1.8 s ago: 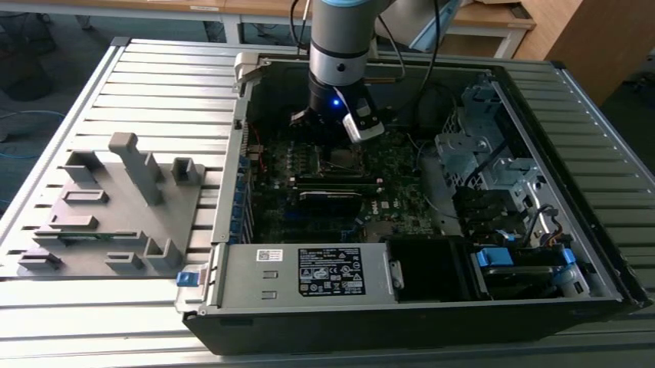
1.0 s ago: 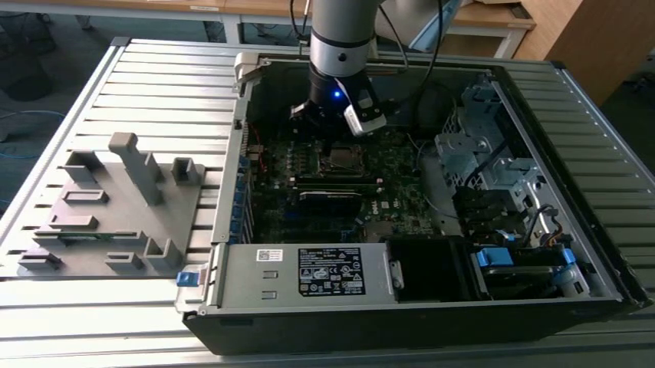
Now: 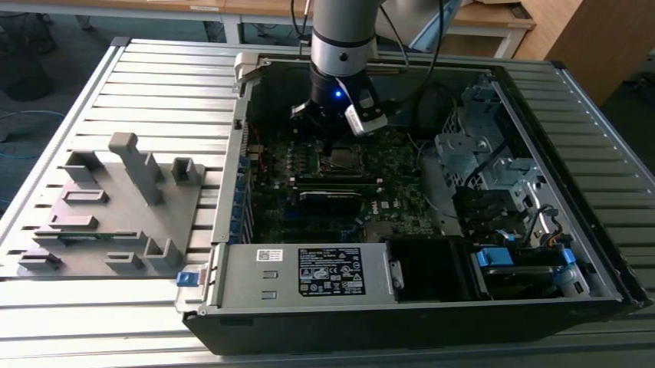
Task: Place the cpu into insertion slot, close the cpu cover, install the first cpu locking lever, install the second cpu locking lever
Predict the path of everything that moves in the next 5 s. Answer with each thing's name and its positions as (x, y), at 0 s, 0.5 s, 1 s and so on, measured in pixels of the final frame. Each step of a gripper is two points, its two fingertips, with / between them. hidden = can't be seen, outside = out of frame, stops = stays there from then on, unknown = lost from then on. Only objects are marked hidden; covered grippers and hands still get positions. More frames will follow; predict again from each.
gripper: (329, 152)/(329, 152) (331, 152)/(331, 152) (335, 152)/(335, 152) (339, 152)/(339, 152) stops

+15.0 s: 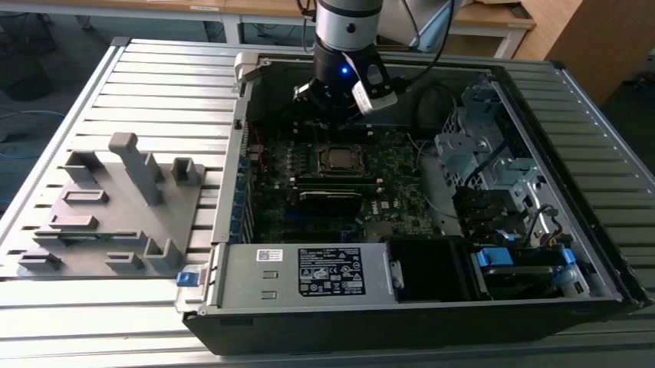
gripper: (333, 138)/(333, 138) (333, 138)/(333, 138) (329, 138)/(328, 138) (324, 139)/(324, 139) (321, 139)/(321, 139) (318, 139)/(318, 139) stops

